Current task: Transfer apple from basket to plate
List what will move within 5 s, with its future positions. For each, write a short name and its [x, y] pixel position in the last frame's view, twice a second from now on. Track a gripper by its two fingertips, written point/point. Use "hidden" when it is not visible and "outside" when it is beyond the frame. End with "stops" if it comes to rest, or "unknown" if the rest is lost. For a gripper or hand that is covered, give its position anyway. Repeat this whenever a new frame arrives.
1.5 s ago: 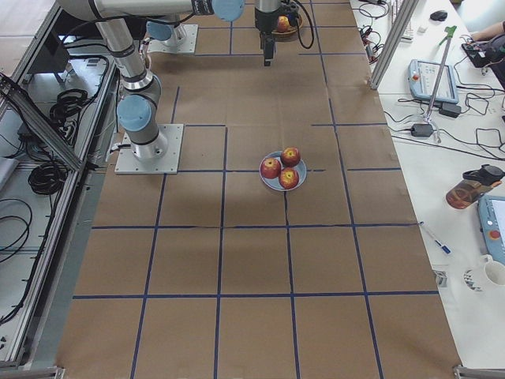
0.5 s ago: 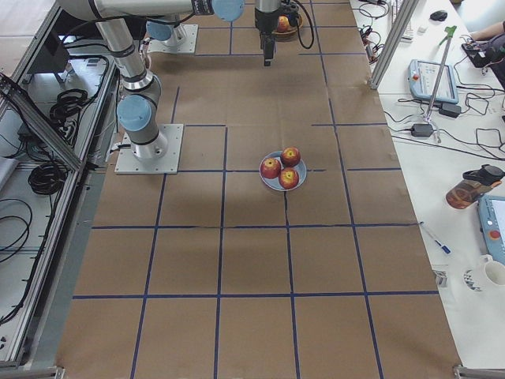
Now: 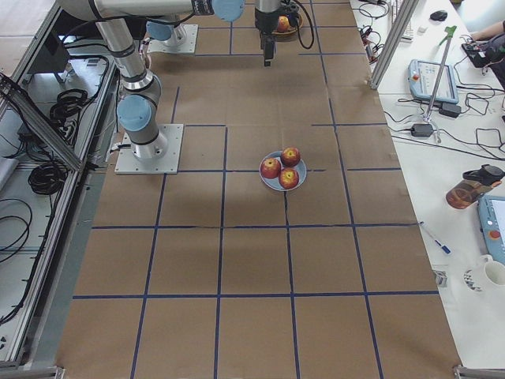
red-yellow apple: [282, 24] [282, 24] [282, 24] [282, 24] [282, 24] [282, 24] [282, 24] [282, 24] [282, 23] [282, 21] [281, 38]
robot's left gripper: outside outside outside [276, 0]/[269, 8] [287, 10]/[280, 19] [286, 12]/[284, 22] [282, 17]/[284, 25] [282, 21]/[284, 30] [283, 23]/[285, 31] [285, 23]/[287, 28] [286, 27]/[289, 33]

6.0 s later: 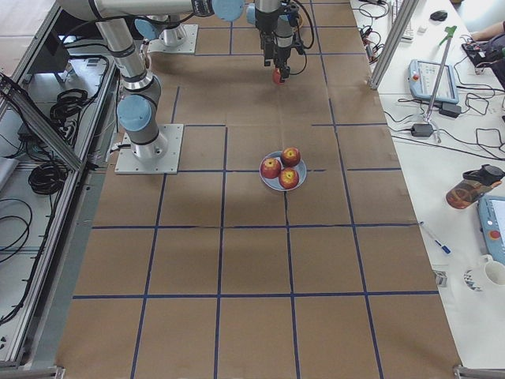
robot's left gripper: [278, 76]/[282, 83] [276, 80]/[280, 87] [276, 80]/[280, 88] [276, 77]/[281, 87] [280, 47]/[285, 57] outside/[268, 6] outside stops
robot's right gripper: [264, 50]/[267, 66] [264, 50]/[267, 66] [264, 50]/[267, 66] [264, 50]/[267, 66] [264, 50]/[267, 66] [267, 50]/[269, 66] [277, 48]/[278, 63] [284, 53]/[284, 67] [283, 67]/[284, 80] [279, 77]/[279, 90] [274, 79]/[275, 91]

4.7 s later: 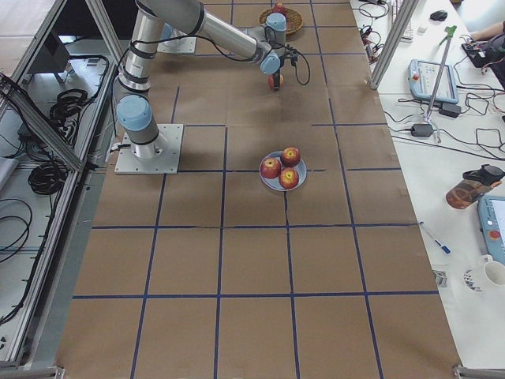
red-yellow apple: [276, 81] [276, 81] [279, 92] [282, 104] [285, 117] [285, 134] [286, 151] [287, 156] stops
robot's right gripper: [276, 78]/[277, 91] [275, 80]/[275, 91] [280, 76]/[280, 83] [286, 74]/[286, 82] [283, 113]/[286, 123] [283, 149]/[287, 159] [284, 158]/[288, 168] [282, 156]/[287, 166] [285, 157]/[290, 168] [283, 152]/[291, 169] [285, 135]/[294, 153]

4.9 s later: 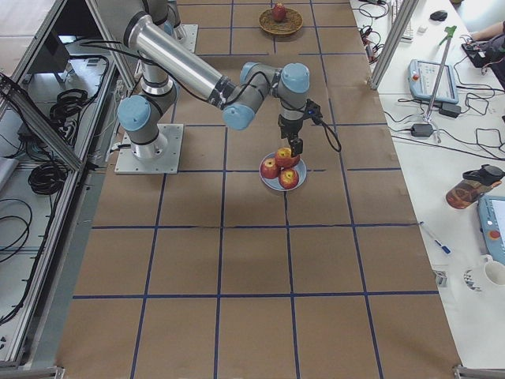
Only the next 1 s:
robot's right gripper: [285, 139]/[293, 156] [283, 95]/[289, 113] [270, 56]/[270, 72]

